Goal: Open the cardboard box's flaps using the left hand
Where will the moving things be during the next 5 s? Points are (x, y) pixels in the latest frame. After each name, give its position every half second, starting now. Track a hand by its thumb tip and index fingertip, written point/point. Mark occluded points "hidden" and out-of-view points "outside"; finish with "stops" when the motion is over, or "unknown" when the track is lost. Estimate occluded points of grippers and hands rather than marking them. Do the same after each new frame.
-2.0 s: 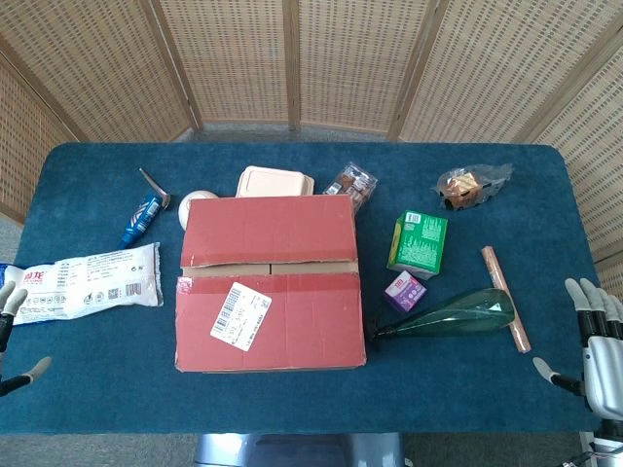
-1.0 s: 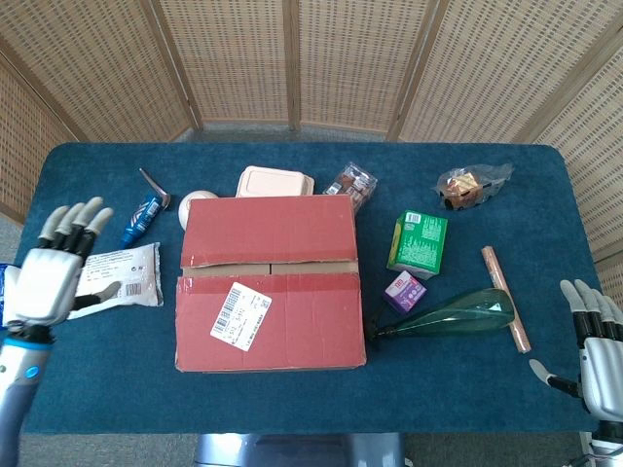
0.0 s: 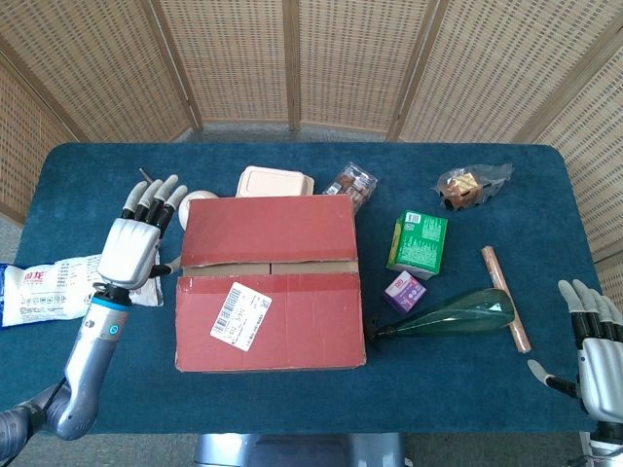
left hand: (185, 257)/(185, 188) (189, 243)/(187, 168) (191, 194)/(188, 119) (196, 162)/(202, 84) (211, 178)/(219, 105) (195, 208)/(204, 136) (188, 262)/(207, 193) (191, 273)/(215, 216) (189, 281)/(214, 226) (187, 301)/(212, 232) (185, 342)/(219, 258)
right hand: (530, 361)/(561, 282) (528, 361)/(559, 282) (525, 363)/(554, 283) (523, 361)/(550, 283) (525, 361)/(553, 282) (522, 362)/(548, 283) (520, 362)/(545, 283) (518, 363)/(544, 284) (517, 364)/(540, 285) (514, 365)/(536, 286) (513, 365)/(535, 286)

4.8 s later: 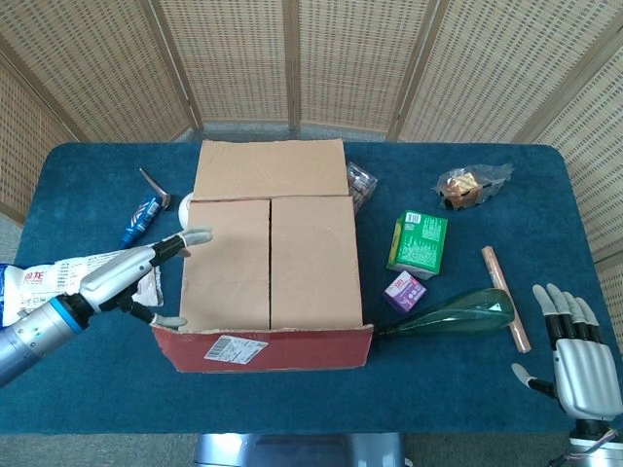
left hand: (185, 321)/(211, 237) (184, 373)/(231, 289) (203, 355)/(245, 278) (227, 331)/(263, 259) (257, 309)/(294, 244) (273, 302)/(309, 243) (279, 293)/(319, 233) (296, 275)/(333, 206) (367, 257)/(403, 182) (355, 260)/(392, 190) (298, 293)/(335, 238)
right hand: (513, 365)/(535, 286) (513, 365)/(534, 286) (514, 365)/(535, 286) (515, 365)/(537, 286) (516, 364)/(541, 284) (519, 363)/(545, 283) (520, 364)/(546, 284) (521, 365)/(548, 285) (525, 361)/(554, 282) stops

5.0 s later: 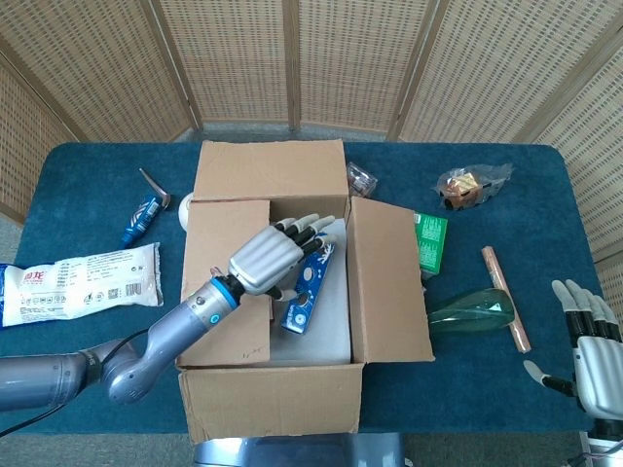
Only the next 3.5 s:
left hand: (298, 293)/(335, 238) (287, 296)/(325, 241) (295, 294)/(332, 240) (280, 291)/(306, 246) (251, 280)/(276, 234) (217, 276)/(246, 227) (180, 280)/(208, 229) (106, 288)/(125, 234)

